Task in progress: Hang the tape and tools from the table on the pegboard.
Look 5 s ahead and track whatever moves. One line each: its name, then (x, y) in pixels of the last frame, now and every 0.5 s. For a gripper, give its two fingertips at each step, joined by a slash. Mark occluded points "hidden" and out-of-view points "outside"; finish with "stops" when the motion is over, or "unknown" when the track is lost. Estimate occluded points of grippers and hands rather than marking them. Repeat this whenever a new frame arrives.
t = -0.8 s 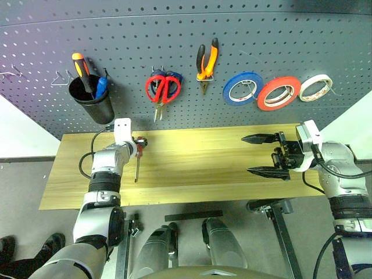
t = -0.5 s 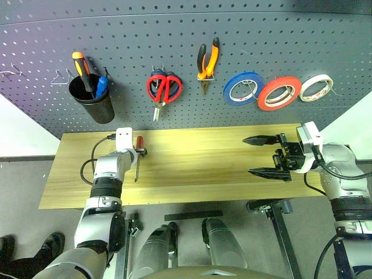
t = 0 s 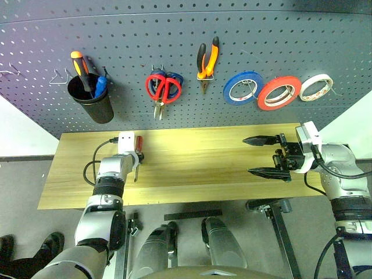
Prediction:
red-handled screwdriver: (138, 157) (136, 158) (140, 168) (139, 158) (136, 140) (128, 105) (114, 68) (99, 59) (95, 63) (92, 66) (91, 71)
left gripper: (129, 157)/(141, 156) (133, 156)/(138, 157) (138, 164)/(143, 166) (138, 153)/(144, 156) (134, 134)/(142, 139) (126, 96)/(137, 104) (110, 58)/(124, 66) (94, 52)/(108, 58) (91, 58)/(104, 62) (88, 64)/(100, 66) (87, 71)/(101, 72)
right gripper: (242, 141)/(247, 170) (242, 141)/(247, 170) (244, 138)/(248, 167) (245, 134)/(247, 161) (247, 127)/(248, 154) (249, 121)/(249, 148) (249, 120)/(250, 146) (251, 120)/(251, 146) (253, 120)/(255, 146) (255, 119)/(258, 146) (257, 116)/(262, 144)

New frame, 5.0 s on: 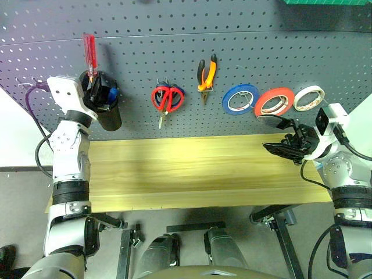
red-handled screwdriver: (91, 71) (102, 99) (110, 101) hidden (96, 108) (103, 114) (117, 113) (118, 113) (117, 113) (108, 116) (105, 117)
left gripper: (87, 71)/(101, 72) (80, 71)/(113, 76) (70, 34)/(109, 42) (145, 65)/(171, 80) (178, 147)/(191, 164) (152, 155)/(165, 171) (148, 146)/(164, 160) (149, 139)/(167, 152) (153, 135)/(171, 149) (156, 134)/(173, 148) (156, 133)/(173, 147)
right gripper: (257, 116)/(262, 144) (256, 117)/(262, 144) (256, 115)/(260, 142) (256, 115)/(258, 141) (245, 123)/(245, 148) (229, 131)/(228, 153) (218, 128)/(217, 151) (219, 129)/(217, 152) (219, 128)/(218, 151) stops

